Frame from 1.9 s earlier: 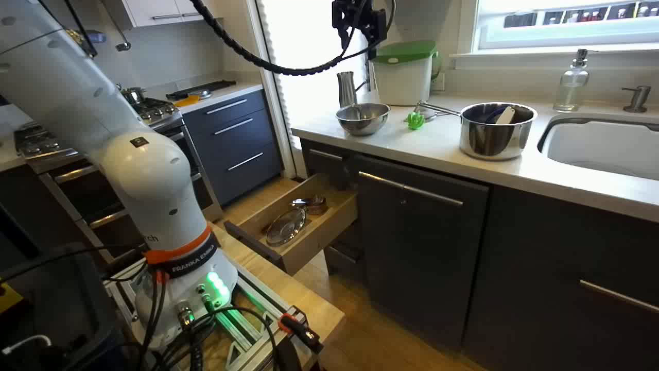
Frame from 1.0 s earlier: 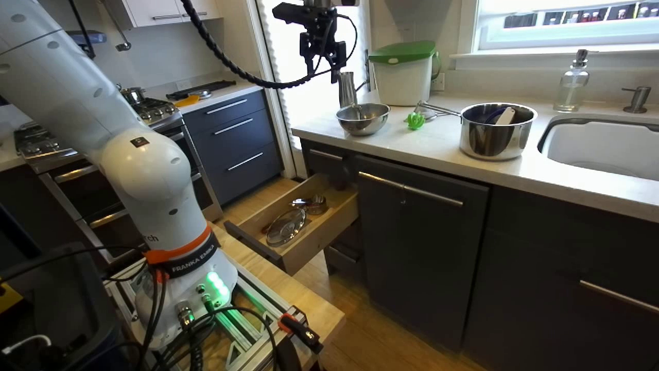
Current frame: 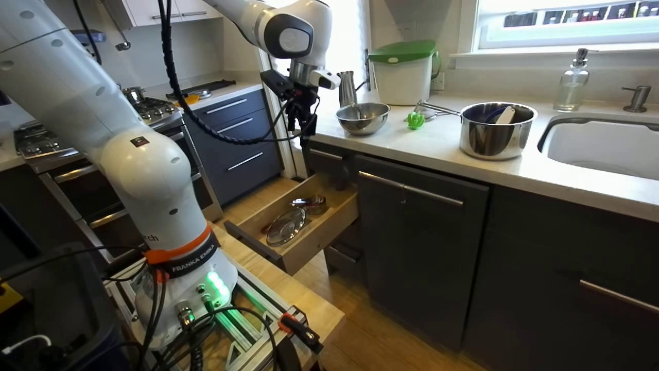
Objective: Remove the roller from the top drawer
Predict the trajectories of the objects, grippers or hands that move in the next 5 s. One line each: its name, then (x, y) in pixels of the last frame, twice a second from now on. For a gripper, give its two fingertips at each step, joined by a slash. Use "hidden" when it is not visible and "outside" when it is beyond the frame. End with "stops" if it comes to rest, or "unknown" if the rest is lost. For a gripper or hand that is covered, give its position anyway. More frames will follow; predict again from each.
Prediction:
gripper: (304, 146)/(291, 133) (301, 149)/(290, 139) (286, 170)/(276, 161) (291, 178)/(282, 169) (305, 190)/(301, 183) (305, 189)/(301, 183) (309, 191)/(300, 186) (317, 195)/(306, 190) (319, 201)/(307, 198) (324, 213)/(312, 211) (324, 217)/(312, 216)

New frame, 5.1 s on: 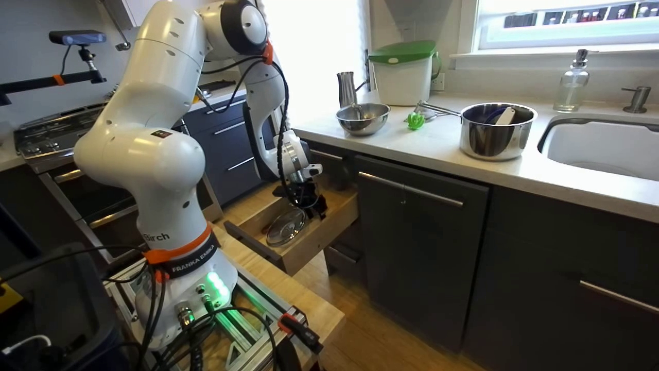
wooden roller: hidden hidden (304, 233) (302, 230) (299, 226) (303, 205) (298, 184) (293, 153) (294, 121) (294, 97) (291, 56)
gripper: (324, 218)/(312, 217) (324, 222)/(315, 220) (322, 220)/(316, 219) (327, 214)/(322, 213) (323, 208)/(317, 208) (320, 191)/(316, 190) (311, 169)/(307, 168) (304, 138)/(299, 136) (305, 108)/(298, 106) (305, 78)/(298, 76) (300, 39)/(292, 36)

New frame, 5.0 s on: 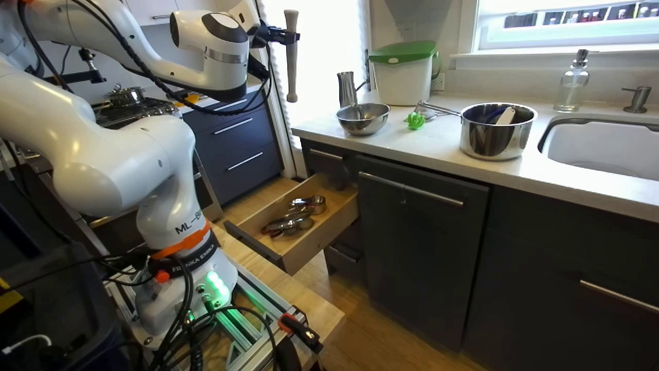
wooden roller: (291, 56) (314, 37) (354, 40) (357, 55) (367, 74) (378, 80) (378, 80) (376, 88) (379, 89) (382, 96) (385, 103)
gripper: (300, 39)/(292, 36) (319, 20)/(312, 16) (364, 19)/(359, 14) (364, 38)/(359, 34) (381, 62)/(378, 56) (393, 71)/(391, 64) (394, 73)/(392, 66) (393, 81)/(391, 75) (396, 82)/(393, 77) (396, 91)/(393, 86) (400, 95)/(392, 86)

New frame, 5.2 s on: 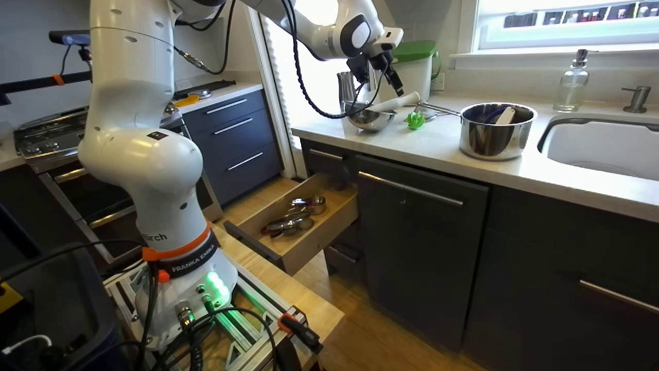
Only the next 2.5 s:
gripper: (401, 94)/(392, 83) (400, 85)/(390, 74) (397, 76)/(388, 66) (390, 73)/(381, 60) stops

